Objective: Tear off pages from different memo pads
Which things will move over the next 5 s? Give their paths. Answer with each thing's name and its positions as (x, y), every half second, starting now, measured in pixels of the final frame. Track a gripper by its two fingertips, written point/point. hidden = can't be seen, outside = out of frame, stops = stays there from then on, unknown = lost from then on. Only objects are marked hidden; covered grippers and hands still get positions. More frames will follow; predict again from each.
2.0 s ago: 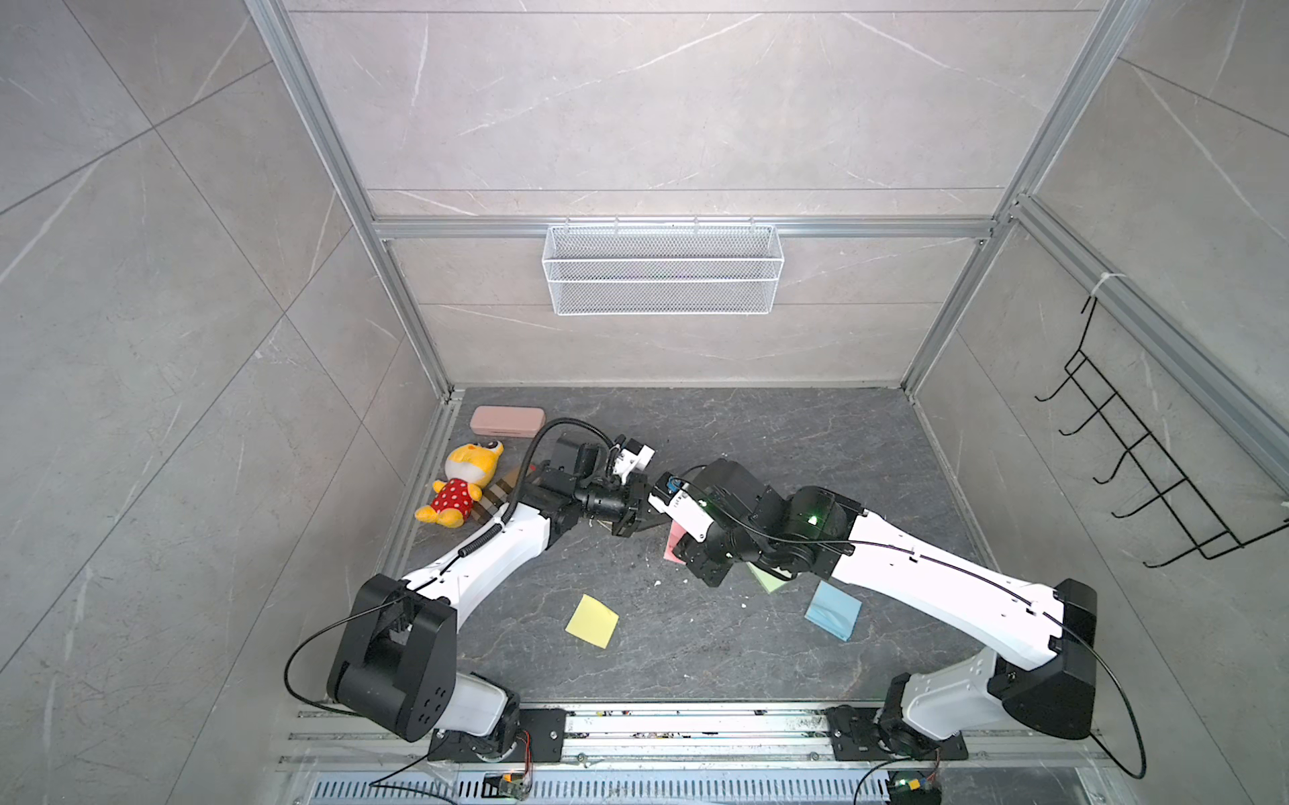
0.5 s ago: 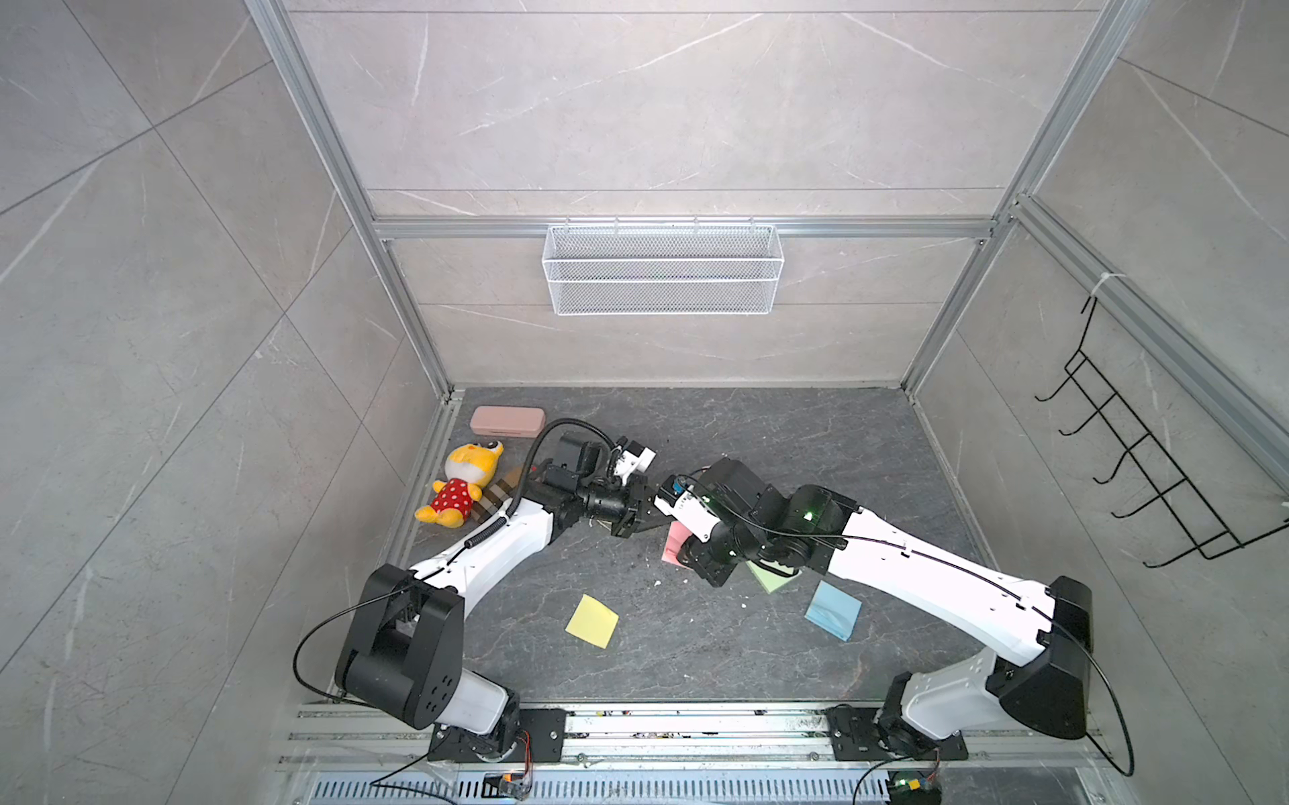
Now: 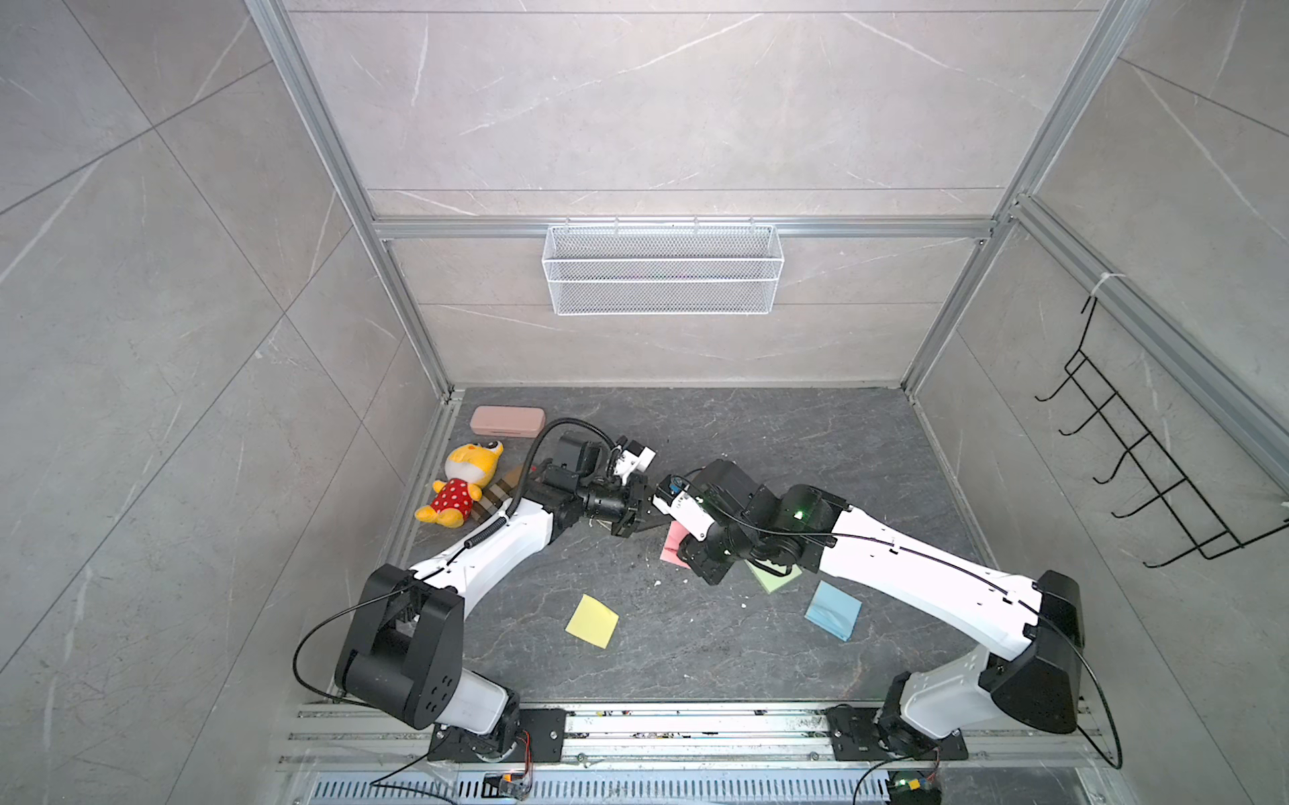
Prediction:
pink memo pad: (683, 543) (683, 541) (684, 542) (684, 543) (690, 532) (699, 519) (707, 524) (707, 525) (704, 522) (699, 514) (695, 505)
pink memo page: (683, 543) (683, 541) (684, 542) (684, 543) (690, 532) (699, 519) (707, 524) (707, 525) (704, 522) (699, 514) (695, 505)
robot's left gripper: (680, 516)/(681, 515) (682, 515)/(682, 514) (683, 516)/(684, 515) (683, 516)/(683, 515) (678, 516)/(679, 515) (692, 495)/(692, 494) (696, 498)/(697, 497) (701, 498)/(701, 497) (703, 495)/(703, 494) (687, 499)/(695, 487) (677, 494)/(687, 473)
robot's right gripper: (680, 557)/(689, 546) (677, 560)/(686, 549) (677, 556)/(680, 551) (696, 542)/(696, 542) (711, 528)/(724, 520) (684, 530)/(697, 526) (692, 514)/(705, 512) (699, 524)/(710, 520) (705, 527)/(711, 523) (708, 516)/(709, 515) (702, 505)/(702, 504)

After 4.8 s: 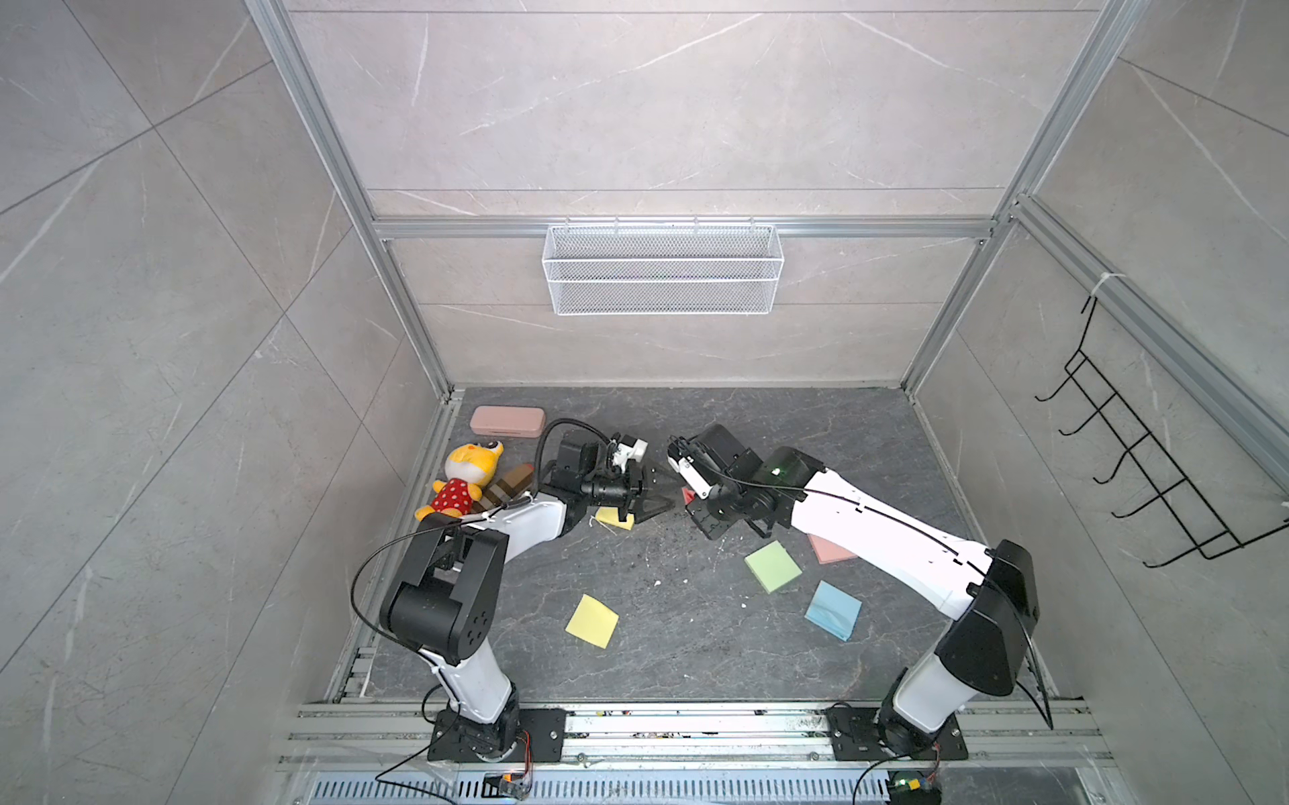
pink memo pad: (697, 503) (691, 510) (693, 501) (678, 501) (671, 513) (676, 527) stops
pink memo page: (697, 503) (691, 510) (694, 501) hidden hidden hidden hidden (659, 636) stops
robot's left gripper: (675, 504)/(685, 484) (684, 498)/(692, 481) (687, 514)/(689, 509) (678, 515)/(679, 514) (673, 524)/(674, 524) (648, 543)/(667, 533) (589, 511)/(609, 499) (632, 471)/(653, 464) (690, 469)/(712, 465) (697, 472)/(719, 468) (720, 509)/(741, 505)
robot's right gripper: (704, 507)/(704, 507) (701, 505)/(701, 504) (703, 502)/(704, 501) (735, 477)/(736, 477) (738, 501)/(739, 500) (703, 561)/(704, 560) (644, 652)/(659, 638) (707, 508)/(725, 509) (734, 485)/(754, 492) (719, 461)/(737, 469) (717, 461)/(734, 468)

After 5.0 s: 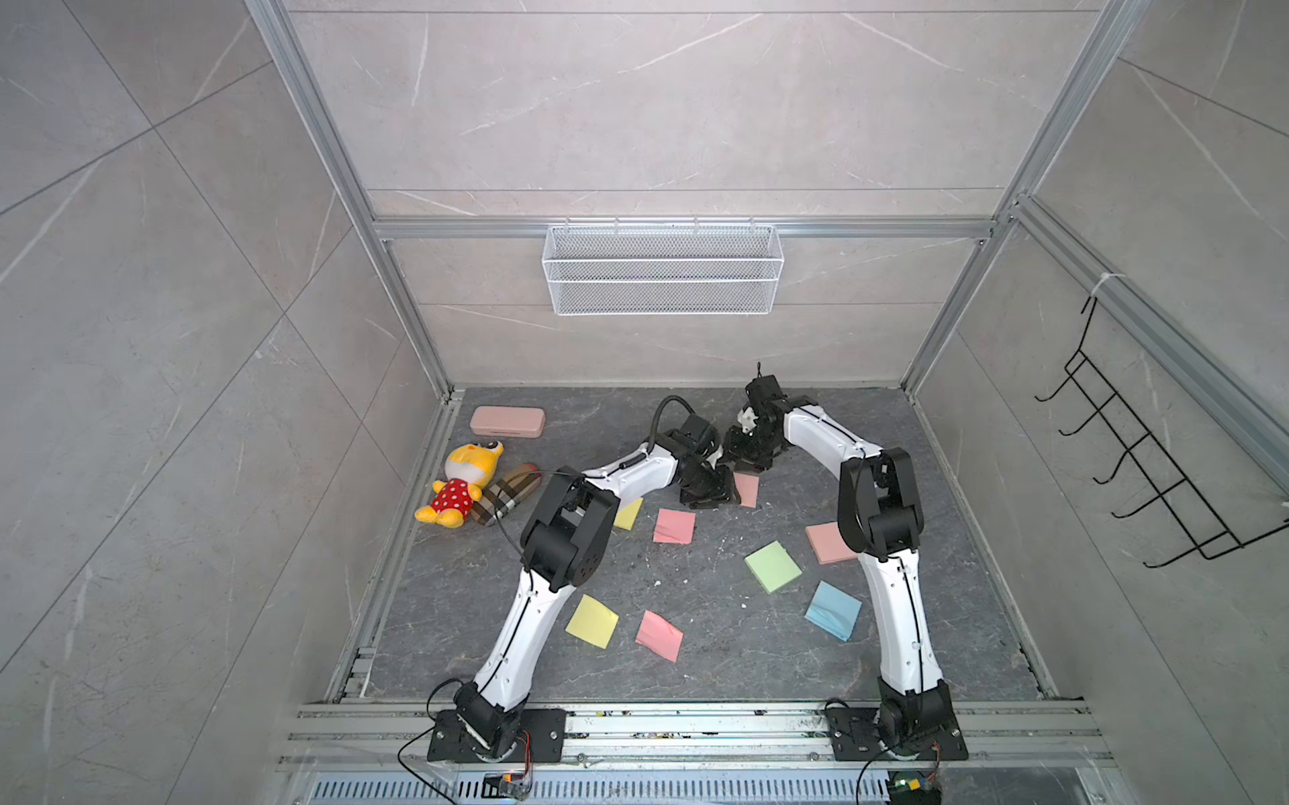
light salmon memo pad: (739, 489) (739, 493) (739, 493) (738, 492) (737, 491) (733, 494) (710, 501) (694, 504) (685, 504) stops
robot's left gripper: (721, 506)/(741, 502) (718, 479)/(738, 476) (722, 495)/(737, 493) (720, 495)/(732, 493) (720, 495)/(732, 493) (692, 504)/(712, 497) (688, 494)/(704, 481) (691, 480)/(691, 479) (680, 475)/(681, 474) (677, 480)/(678, 479) (689, 485)/(690, 484)
robot's right gripper: (717, 461)/(734, 468) (750, 488)/(767, 496) (749, 498)/(757, 502) (748, 496)/(753, 499) (747, 494)/(751, 497) (748, 500)/(748, 501) (726, 501)/(726, 502) (714, 508)/(714, 509) (714, 501)/(719, 507) (675, 537)/(695, 521) (685, 535)/(706, 513)

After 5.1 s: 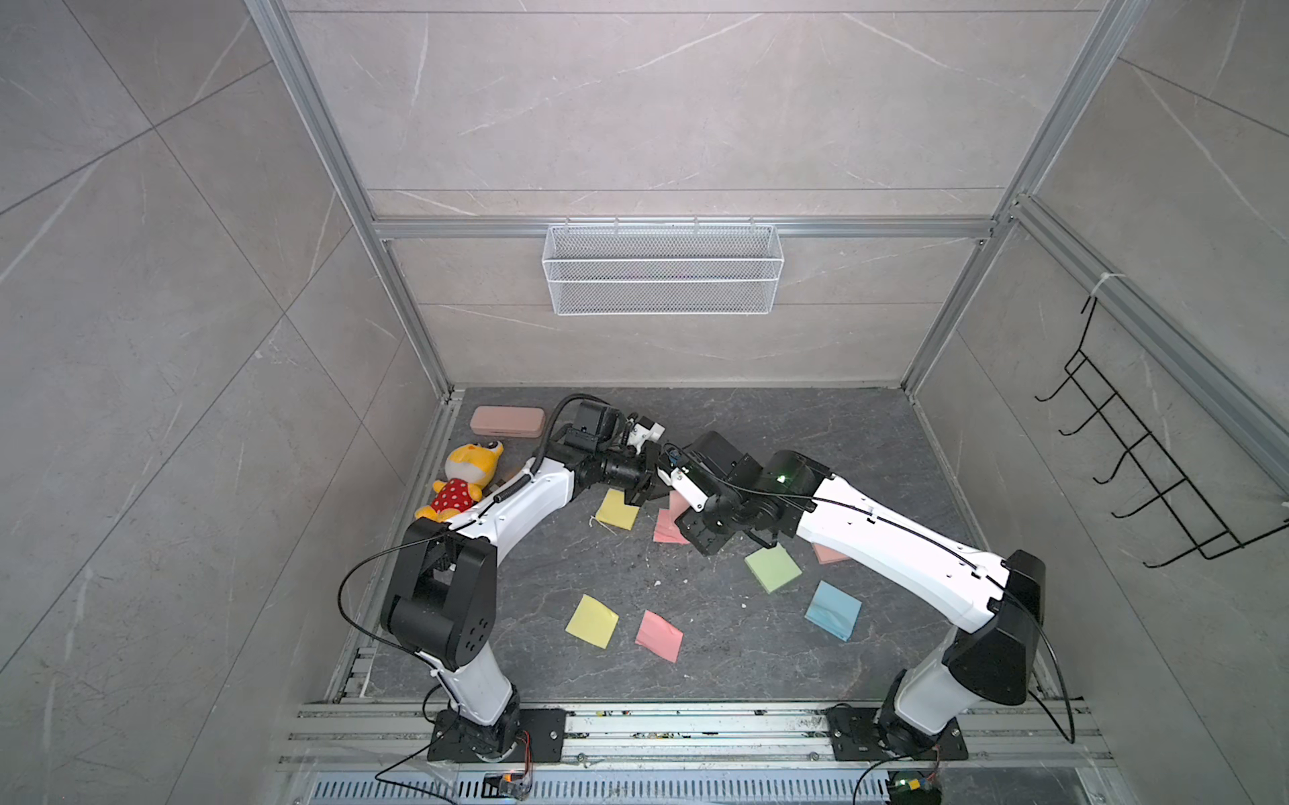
robot's right gripper: (685, 533)/(707, 512) (686, 526)/(709, 507) (689, 528)/(696, 522) (684, 526)/(685, 525) (687, 516)/(698, 514) (675, 514)/(693, 506) (669, 525)/(688, 513) stops

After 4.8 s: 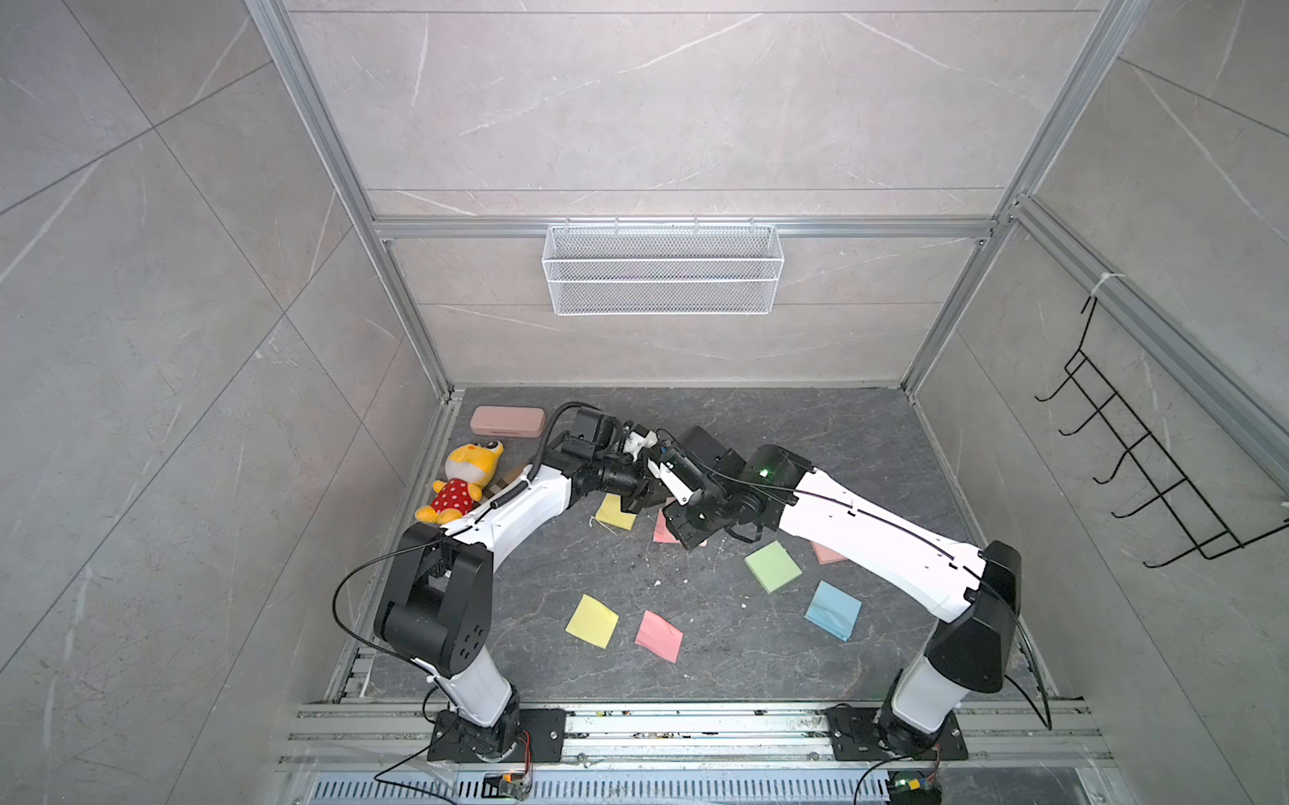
light salmon memo pad: (685, 519) hidden hidden (683, 523) (679, 521) (678, 521) (677, 521) hidden (657, 499) (665, 495) (680, 494)
robot's left gripper: (687, 493)/(687, 492) (686, 493)/(687, 492) (685, 494)/(686, 493) (685, 497)/(685, 496) (678, 495)/(679, 494) (678, 496)/(679, 495) (679, 496)/(680, 495) (670, 491)/(678, 479) (644, 485)/(658, 476) (655, 486)/(656, 486) (652, 495)/(653, 495)
robot's right gripper: (670, 528)/(687, 516) (670, 530)/(680, 522) (674, 523)/(675, 523) (682, 514)/(683, 513) (689, 513)/(707, 503) (665, 534)/(681, 521) (673, 527)/(684, 517) (680, 510)/(681, 509) (679, 479)/(680, 478) (682, 481)/(683, 480) (765, 456)/(766, 456)

